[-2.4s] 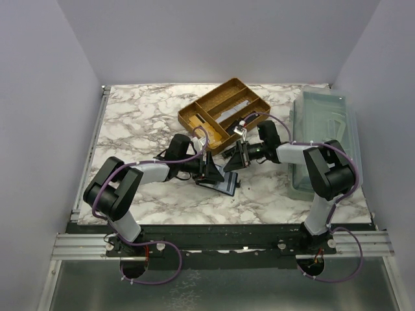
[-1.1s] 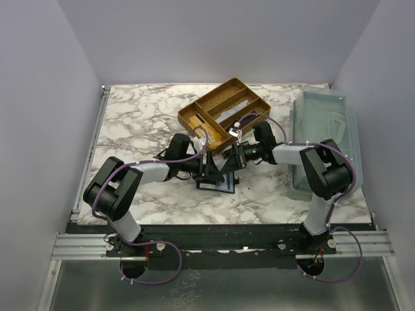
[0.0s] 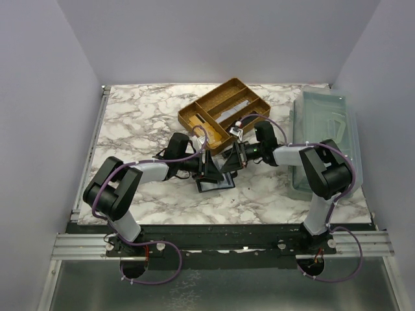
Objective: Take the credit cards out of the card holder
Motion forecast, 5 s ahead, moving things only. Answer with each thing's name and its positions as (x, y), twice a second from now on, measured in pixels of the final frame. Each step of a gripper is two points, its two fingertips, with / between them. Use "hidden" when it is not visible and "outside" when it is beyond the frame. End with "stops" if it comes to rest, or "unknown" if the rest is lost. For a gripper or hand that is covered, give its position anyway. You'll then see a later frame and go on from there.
robot's left gripper: (217, 180)/(223, 178) (215, 178)/(222, 174) (214, 168)/(220, 164) (212, 172)/(219, 168) (180, 154)/(197, 153) (170, 161)/(189, 160) (172, 163)/(189, 162) (184, 171)/(196, 167) (193, 174)/(200, 168) (199, 178)/(203, 174) (203, 181)/(207, 179)
robot's right gripper: (220, 172)/(221, 172) (221, 171)/(221, 171) (218, 177)/(218, 177) (218, 179)/(218, 179) (210, 204)/(202, 188) (210, 207)/(201, 191) (212, 196)/(207, 182) (212, 184)/(212, 182) (214, 182)/(213, 175) (223, 180)/(223, 180) (221, 175)/(221, 175)

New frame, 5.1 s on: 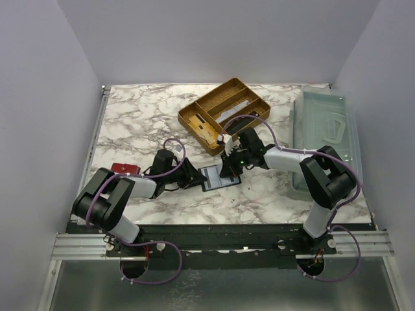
robot's left gripper: (203, 181)/(207, 179) (205, 180)/(208, 178) (207, 178)/(208, 177) (210, 176)/(210, 175) (212, 174)/(212, 174) (213, 174)/(213, 174) (211, 174)/(214, 172) (207, 169)/(212, 165) (207, 167)/(210, 166) (209, 168)/(212, 166) (211, 169)/(213, 167)
robot's right gripper: (221, 175)/(221, 175) (220, 175)/(220, 175) (220, 175)/(220, 175) (218, 178)/(220, 175) (220, 182)/(223, 171) (219, 184)/(221, 171) (220, 179)/(222, 171) stops

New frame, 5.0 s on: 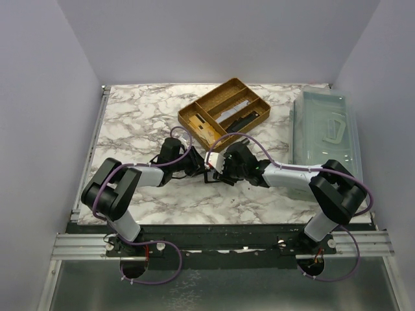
black card holder: (223, 171) (223, 171) (223, 171) (223, 171) (223, 171) (223, 170) (223, 168) (223, 167) (222, 167) (225, 163) (222, 166)
grey credit card with dark stripe: (213, 172) (213, 172) (213, 172) (213, 172) (214, 170) (214, 170) (214, 167) (215, 168) (215, 170) (223, 166) (218, 170)
robot's left gripper: (211, 169)/(213, 167) (212, 167)/(214, 166) (212, 167)/(214, 165) (212, 167)/(215, 165) (212, 167)/(215, 165) (212, 167)/(216, 163) (212, 167)/(217, 164) (212, 166)/(217, 163) (213, 163)/(217, 160) (225, 157)/(230, 156) (227, 159)/(231, 155)
robot's right gripper: (220, 178)/(222, 169) (221, 178)/(223, 167) (222, 177)/(225, 165) (223, 176)/(226, 165) (224, 176)/(227, 164) (225, 176)/(228, 163) (227, 172)/(230, 162) (227, 170)/(231, 162) (227, 167)/(229, 165) stops

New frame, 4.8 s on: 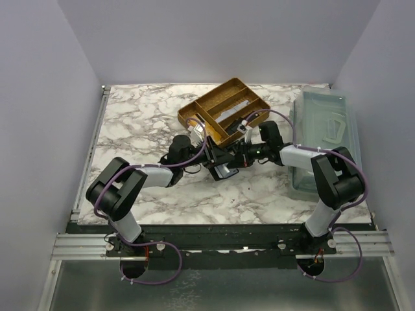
black card holder: (223, 165) (220, 168) (219, 168) (218, 165) (218, 162) (213, 165) (211, 168) (211, 179) (208, 184) stops
grey credit card with dark stripe: (220, 168) (214, 173) (214, 173) (213, 170) (212, 167) (206, 168) (205, 168) (204, 180) (200, 185) stops
robot's left gripper: (230, 159)/(234, 156) (219, 166)/(224, 162) (217, 167)/(222, 164) (219, 160)/(222, 157) (220, 157)/(220, 157) (214, 160)/(214, 160) (213, 164)/(213, 164) (211, 175)/(211, 175) (205, 181)/(205, 181) stops
robot's right gripper: (228, 166)/(228, 166) (228, 166)/(228, 166) (227, 167)/(227, 167) (227, 163)/(227, 163) (227, 163)/(228, 163) (235, 162)/(234, 157) (233, 165)/(234, 162) (231, 166)/(234, 163) (220, 173)/(226, 168) (224, 173)/(228, 168) (227, 175)/(229, 171)

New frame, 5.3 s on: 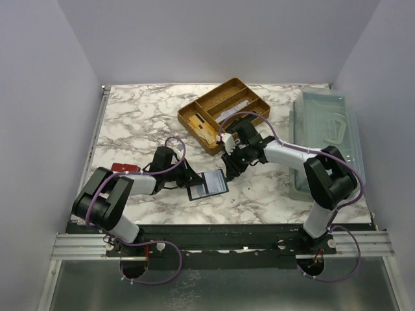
black card holder: (207, 185) (208, 184) (216, 181) stops
grey credit card with dark stripe: (199, 186) (200, 185) (206, 182) (203, 168) (204, 126) (210, 99) (221, 103) (232, 107) (235, 109) stops
robot's left gripper: (204, 181)/(204, 181) (203, 181)/(203, 181) (202, 180)/(202, 180) (196, 170)/(196, 170) (201, 120)/(201, 120) (207, 95)/(207, 95) (221, 101)/(221, 101) (221, 103)/(221, 103) (223, 103)/(227, 108) (226, 106)/(232, 109) (204, 123)/(215, 125)
robot's right gripper: (227, 176)/(230, 172) (230, 174)/(230, 174) (239, 167)/(239, 167) (239, 169)/(245, 162) (243, 155)/(250, 145) (250, 149)/(257, 139) (253, 149)/(260, 139) (255, 147)/(263, 137) (257, 146)/(264, 136) (257, 147)/(264, 137) (255, 159)/(258, 146)

